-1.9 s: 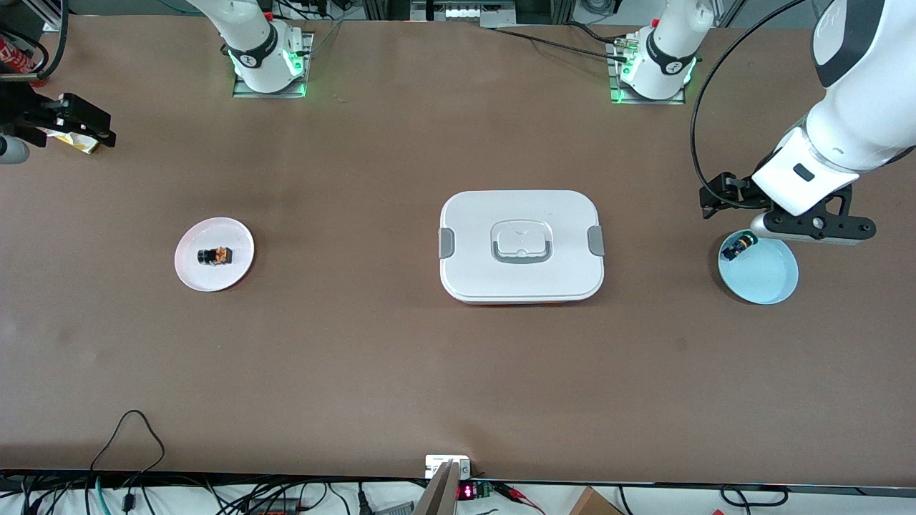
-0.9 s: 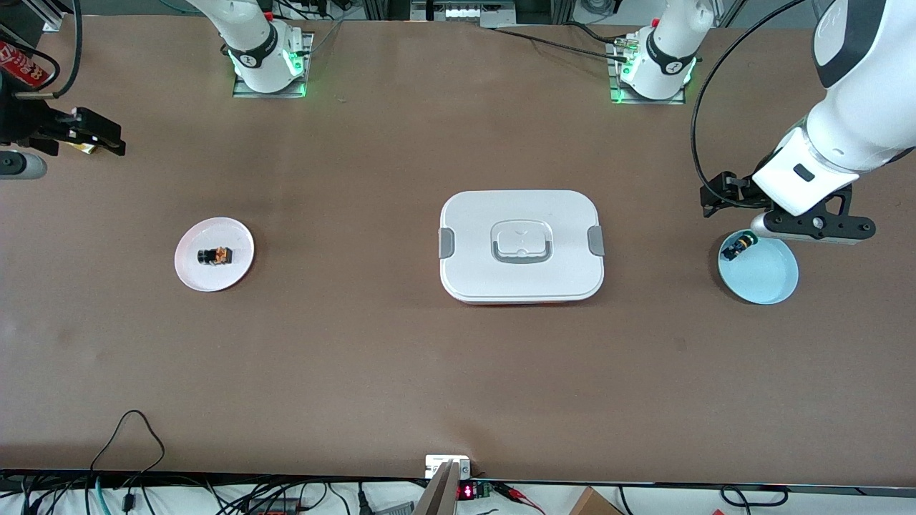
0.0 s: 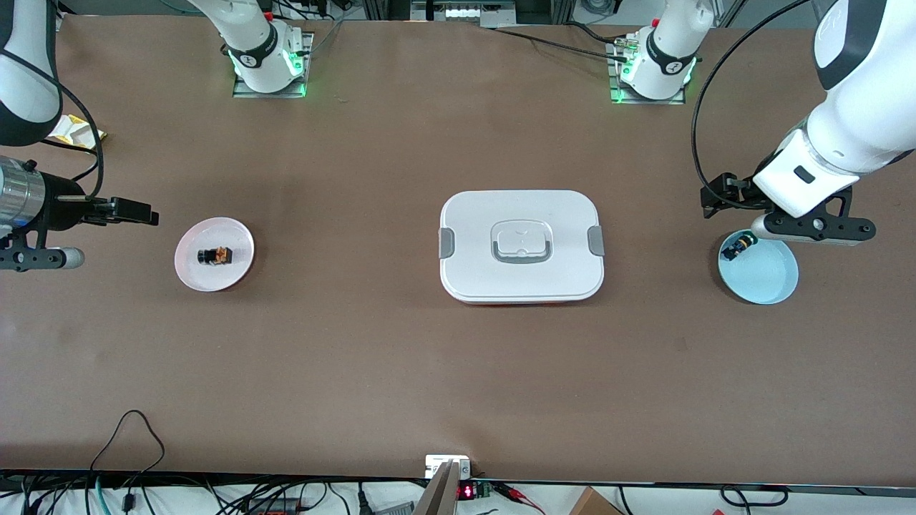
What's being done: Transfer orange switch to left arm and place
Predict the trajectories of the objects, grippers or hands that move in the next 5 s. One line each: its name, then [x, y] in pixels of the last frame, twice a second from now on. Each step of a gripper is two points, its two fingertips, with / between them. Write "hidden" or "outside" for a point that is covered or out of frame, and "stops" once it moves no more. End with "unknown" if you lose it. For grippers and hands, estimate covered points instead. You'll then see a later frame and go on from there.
robot's right gripper: [108, 219]/[155, 219] [124, 226]/[173, 223] [123, 239]/[176, 235] [138, 252]/[190, 247] [163, 264]/[211, 258] [166, 270]/[209, 268] [184, 260]/[223, 257] [186, 256]/[225, 254] [191, 254]/[228, 252] [195, 254]/[232, 253] [200, 256]/[228, 255]

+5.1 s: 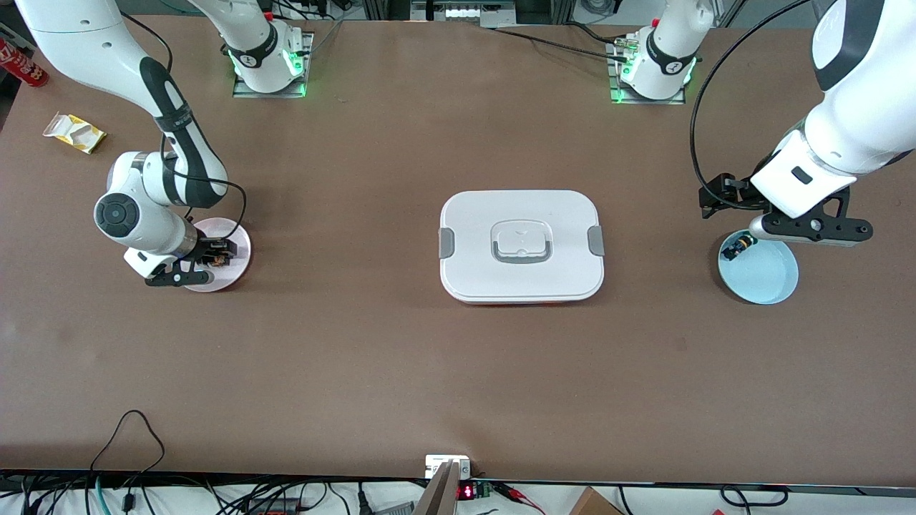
orange and black switch: [215, 256] [212, 257] [208, 253] [201, 245] [204, 233] [271, 212] [327, 196] [363, 181] [377, 166] [383, 155] [387, 154]
robot's left gripper: [705, 213]/[761, 218] [705, 213]/[761, 218] [697, 171]/[752, 177] [662, 147]/[710, 158] [615, 136]/[650, 151] [554, 135]/[576, 152] [504, 138]/[520, 158] [432, 122]/[446, 145] [408, 125]/[417, 151] [404, 120]/[412, 148] [384, 125]/[396, 152]
robot's right gripper: [200, 256]/[228, 255] [194, 263]/[223, 261] [190, 262]/[220, 259] [183, 251]/[216, 246] [183, 242]/[217, 230] [260, 229]/[288, 204] [327, 217]/[338, 178] [372, 206]/[371, 166] [394, 180]/[387, 139] [400, 175]/[392, 133] [403, 175]/[395, 133]

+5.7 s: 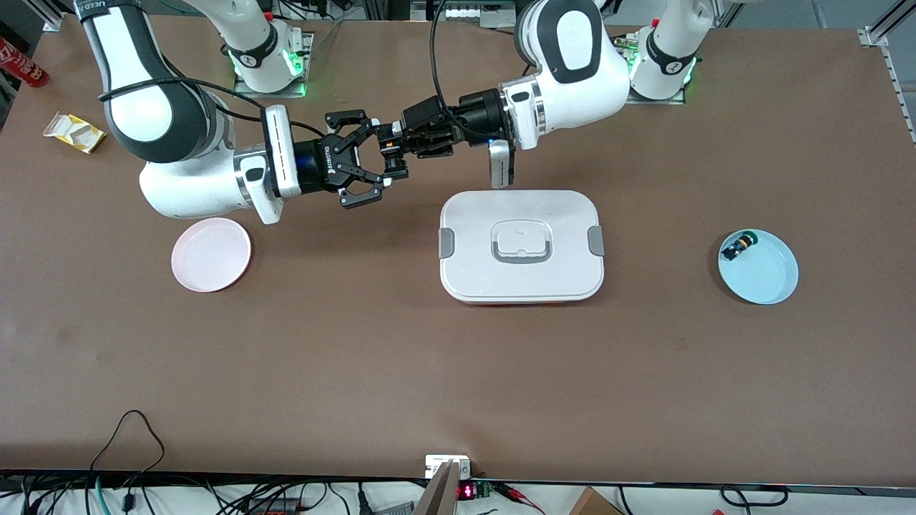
orange and black switch: [392, 152] [392, 152] [392, 154] [394, 154] [407, 169] [428, 182] [481, 184] [571, 209] hidden hidden hidden
robot's left gripper: [378, 138]/[384, 150] [378, 138]/[384, 150] [380, 140]/[386, 152] [381, 141]/[389, 154] [390, 153]/[399, 168] [417, 168]/[426, 185] [474, 166]/[482, 184] [571, 191]/[581, 208] [644, 213]/[657, 228] [716, 238]/[726, 255] [761, 265]/[766, 283]
robot's right gripper: [408, 169]/[400, 128] [407, 171]/[398, 126] [404, 172]/[393, 118] [402, 174]/[391, 119] [367, 184]/[356, 128] [329, 181]/[315, 127] [307, 172]/[290, 121] [286, 177]/[284, 137] [243, 176]/[264, 155] [205, 168]/[249, 163] [147, 186]/[201, 185]

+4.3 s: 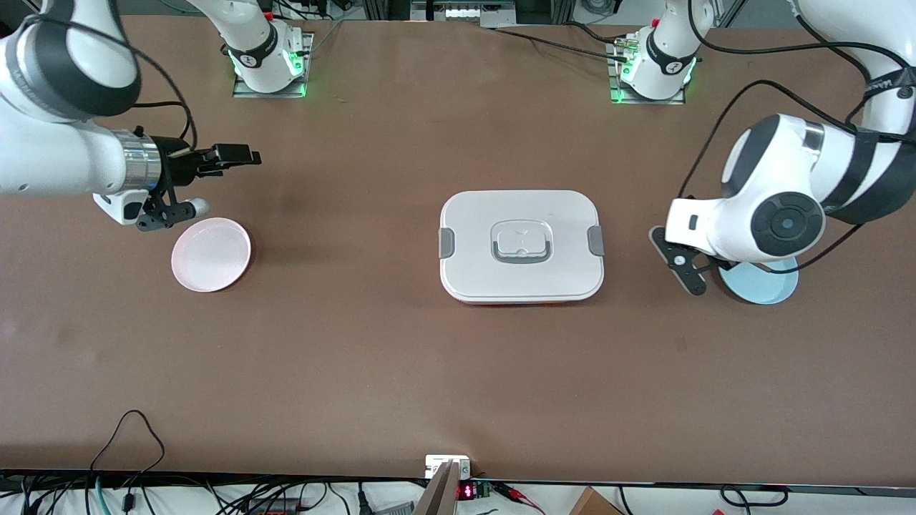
orange and black switch: hidden hidden [777, 283] [771, 283] [764, 282] stops
robot's left gripper: [687, 227]/[699, 244] [746, 256]/[753, 274] [779, 273]/[783, 291] [764, 278]/[767, 294] [762, 273]/[765, 289] [761, 268]/[764, 292] [773, 260]/[779, 299] [779, 241]/[791, 284] [749, 200]/[781, 240] [725, 186]/[774, 209] [712, 193]/[766, 195]
robot's right gripper: [220, 170]/[256, 159] [166, 175]/[219, 173] [115, 198]/[172, 200] [95, 193]/[151, 198] [99, 174]/[154, 179] [103, 179]/[158, 181] [92, 182]/[147, 184] [83, 182]/[139, 185] [78, 183]/[134, 184] stops

